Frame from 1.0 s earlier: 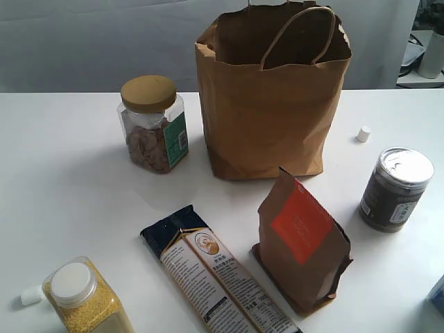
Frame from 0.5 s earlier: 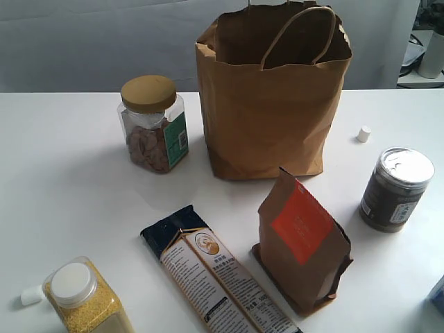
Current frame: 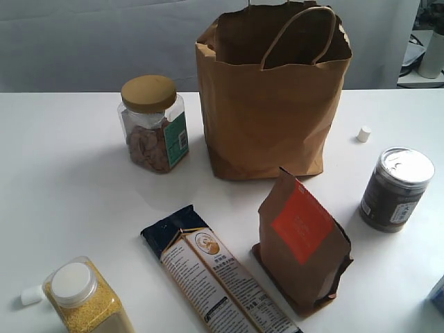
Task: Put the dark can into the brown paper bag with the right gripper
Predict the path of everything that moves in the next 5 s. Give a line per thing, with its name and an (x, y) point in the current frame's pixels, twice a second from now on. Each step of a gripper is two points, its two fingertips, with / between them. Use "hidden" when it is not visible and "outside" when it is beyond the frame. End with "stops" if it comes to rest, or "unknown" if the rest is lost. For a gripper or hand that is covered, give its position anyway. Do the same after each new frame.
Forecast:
dark can with silver lid: (395, 189) (395, 189) (395, 189) (399, 133) (395, 24) (326, 0) (285, 42) hidden hidden hidden hidden
right gripper: outside (393, 153)/(443, 164) (372, 165)/(443, 176) (379, 118)/(438, 132) outside outside (246, 59)/(287, 64) outside outside outside outside

